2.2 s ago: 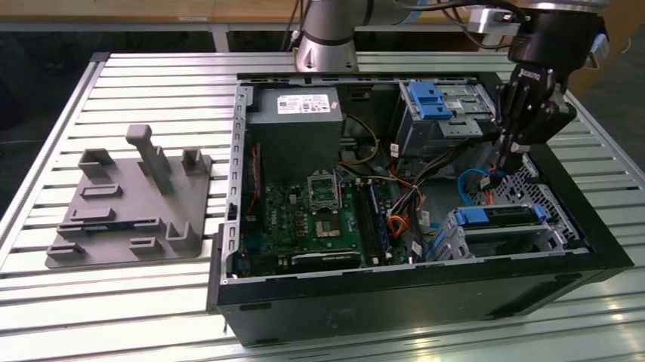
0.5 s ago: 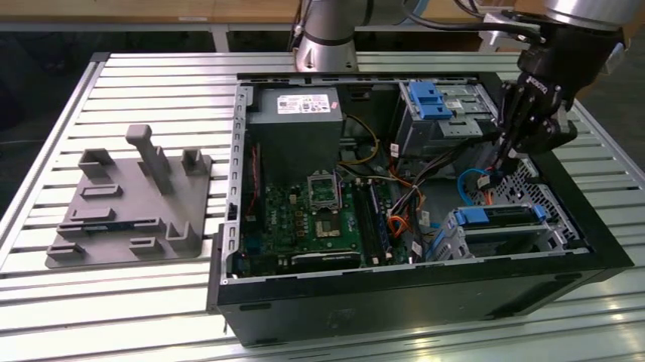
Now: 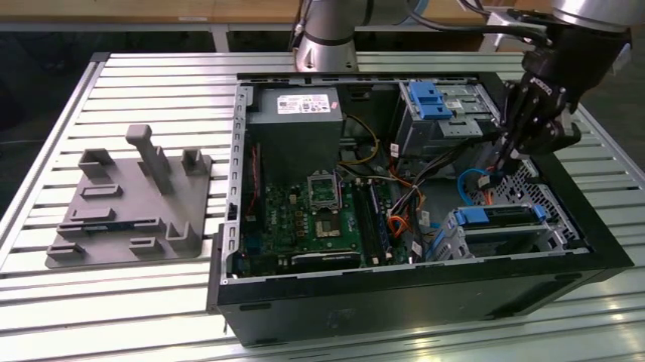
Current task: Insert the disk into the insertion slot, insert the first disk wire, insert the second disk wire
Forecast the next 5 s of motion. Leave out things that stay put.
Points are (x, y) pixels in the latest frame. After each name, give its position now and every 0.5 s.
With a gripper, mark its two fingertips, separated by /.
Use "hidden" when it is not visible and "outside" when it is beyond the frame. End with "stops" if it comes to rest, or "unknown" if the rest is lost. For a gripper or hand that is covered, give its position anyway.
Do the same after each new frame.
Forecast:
gripper: (501, 170)/(503, 172) (505, 176)/(507, 179) (509, 182)/(511, 185) (504, 176)/(506, 179) (503, 174)/(504, 178) (504, 176)/(505, 180) (504, 176)/(506, 180) (504, 177)/(506, 181) (504, 177)/(506, 180) (507, 173)/(509, 177) (511, 173)/(513, 176)

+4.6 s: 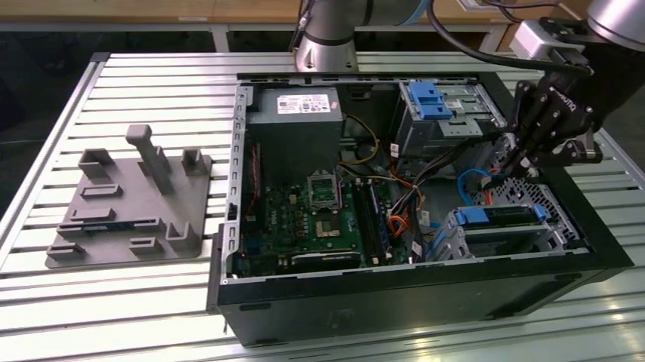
gripper: (508, 172)/(510, 176) (511, 173)/(514, 177) (514, 176)/(516, 179) (516, 179)/(518, 183) (518, 183)/(521, 186) (517, 181)/(519, 185) (515, 178)/(517, 182) (515, 178)/(517, 182) (516, 178)/(518, 182) (517, 181)/(520, 185) (519, 186)/(522, 190)

